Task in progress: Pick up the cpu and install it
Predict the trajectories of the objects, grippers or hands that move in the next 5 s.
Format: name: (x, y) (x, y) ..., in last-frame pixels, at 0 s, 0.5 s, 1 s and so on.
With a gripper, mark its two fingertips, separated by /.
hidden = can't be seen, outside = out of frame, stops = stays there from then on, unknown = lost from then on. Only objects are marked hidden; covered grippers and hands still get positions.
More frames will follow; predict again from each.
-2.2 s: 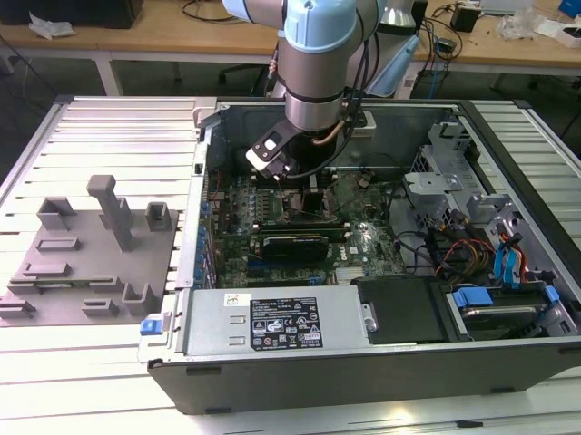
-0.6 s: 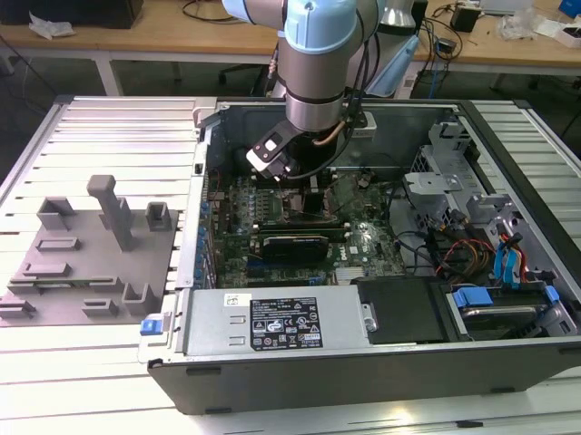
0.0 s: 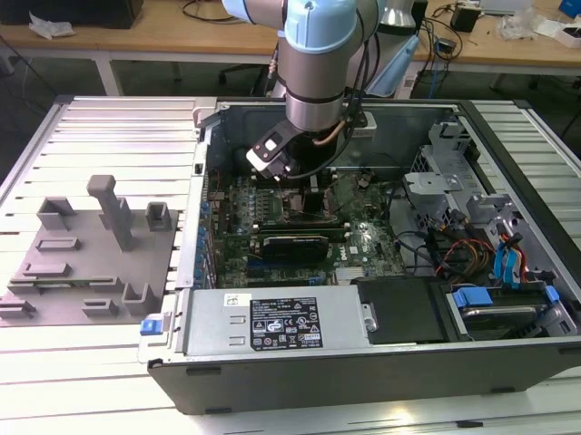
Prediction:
gripper: (309, 217)/(305, 195) (309, 216)/(305, 194) (309, 213)/(306, 191) (309, 211)/(306, 190) (309, 209)/(306, 193) (308, 205)/(307, 198) stops

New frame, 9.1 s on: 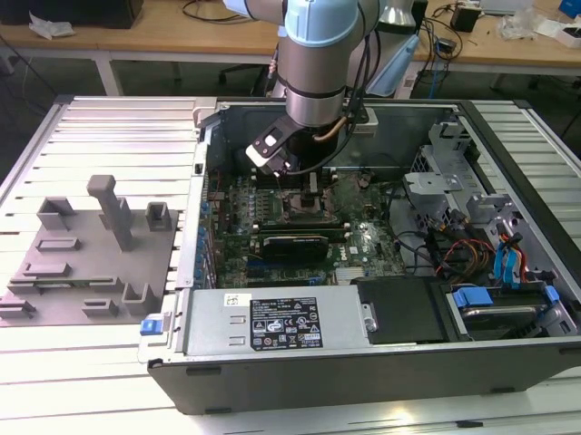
gripper: (307, 205)/(307, 205) (307, 206)/(307, 205) (307, 205)/(307, 204) (307, 203)/(307, 203) (308, 199)/(308, 199) (309, 191)/(309, 191) (310, 181)/(310, 181) (311, 180)/(311, 180) (311, 180)/(311, 179) (311, 179)/(311, 179) (311, 174)/(311, 174)

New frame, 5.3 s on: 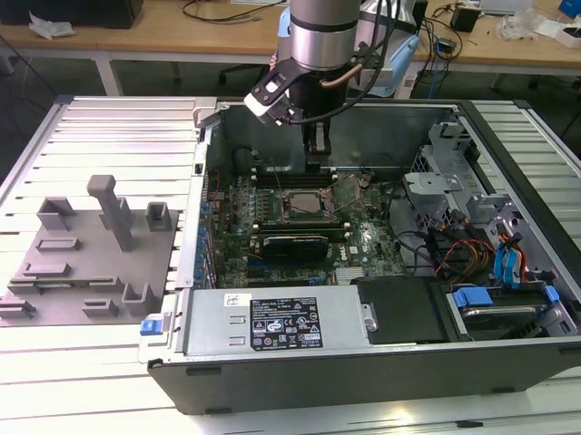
gripper: (312, 172)/(312, 171) (313, 171)/(313, 171) (317, 171)/(317, 171) (324, 171)/(324, 171) (331, 171)/(330, 170) (338, 171)/(338, 170) (348, 170)/(348, 170) (359, 170)/(359, 170) (368, 171)/(368, 170) (371, 175)/(371, 175) (368, 187)/(368, 187)

